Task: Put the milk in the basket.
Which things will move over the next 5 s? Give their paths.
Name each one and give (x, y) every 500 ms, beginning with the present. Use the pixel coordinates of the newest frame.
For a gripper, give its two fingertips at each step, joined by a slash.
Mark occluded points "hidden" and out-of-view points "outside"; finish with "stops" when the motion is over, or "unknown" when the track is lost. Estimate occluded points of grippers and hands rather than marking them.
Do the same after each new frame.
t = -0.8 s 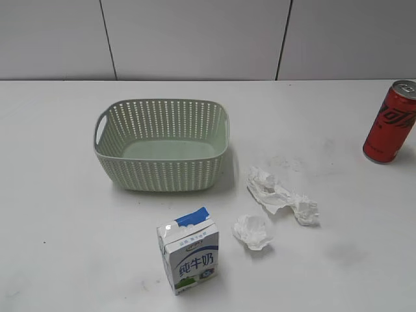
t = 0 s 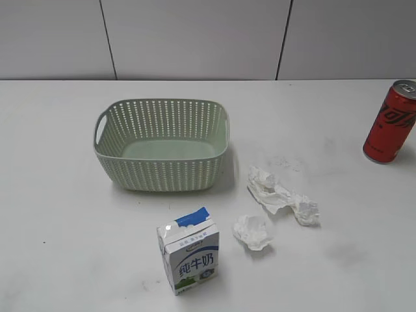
white and blue milk carton: (188, 251) (188, 251) (188, 251) (188, 251) (188, 251) (166, 190) (164, 115) (176, 117) (173, 133) (168, 133) (168, 133)
robot's right gripper: outside (386, 189)/(409, 158) (253, 205)/(251, 156) (195, 251)/(182, 204) (197, 259)/(188, 231) (184, 222)/(181, 191) (159, 82)/(177, 64) (166, 118)/(181, 104) (163, 131)/(176, 117) (158, 122)/(184, 99) (155, 58)/(189, 39)

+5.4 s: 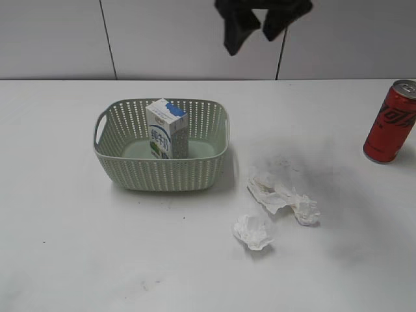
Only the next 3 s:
robot's right gripper: (233, 48)/(267, 36) (377, 46)/outside outside outside outside outside outside

